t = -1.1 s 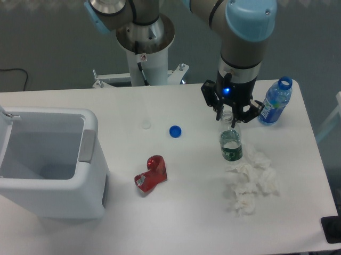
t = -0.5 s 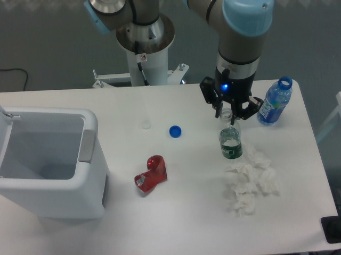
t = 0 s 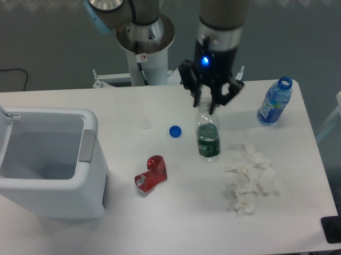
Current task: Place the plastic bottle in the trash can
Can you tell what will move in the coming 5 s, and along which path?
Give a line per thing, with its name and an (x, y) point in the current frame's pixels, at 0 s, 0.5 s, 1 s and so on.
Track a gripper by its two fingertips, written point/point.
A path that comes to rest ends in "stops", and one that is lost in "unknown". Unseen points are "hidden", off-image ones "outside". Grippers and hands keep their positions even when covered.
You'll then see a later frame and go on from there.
clear bottle with green label: (208, 133) (159, 121) (110, 109) (66, 104) (44, 121) (43, 134) (48, 143) (53, 153) (55, 160) (57, 165) (57, 165)
gripper: (208, 110)/(204, 109) (161, 81)/(157, 79) (111, 64)/(106, 62) (63, 60)/(59, 58) (41, 86)/(37, 84) (42, 102)/(39, 99) (50, 119)/(45, 115) (55, 130)/(45, 122) (63, 138)/(36, 114) (69, 130)/(39, 107) (158, 120)/(127, 103)

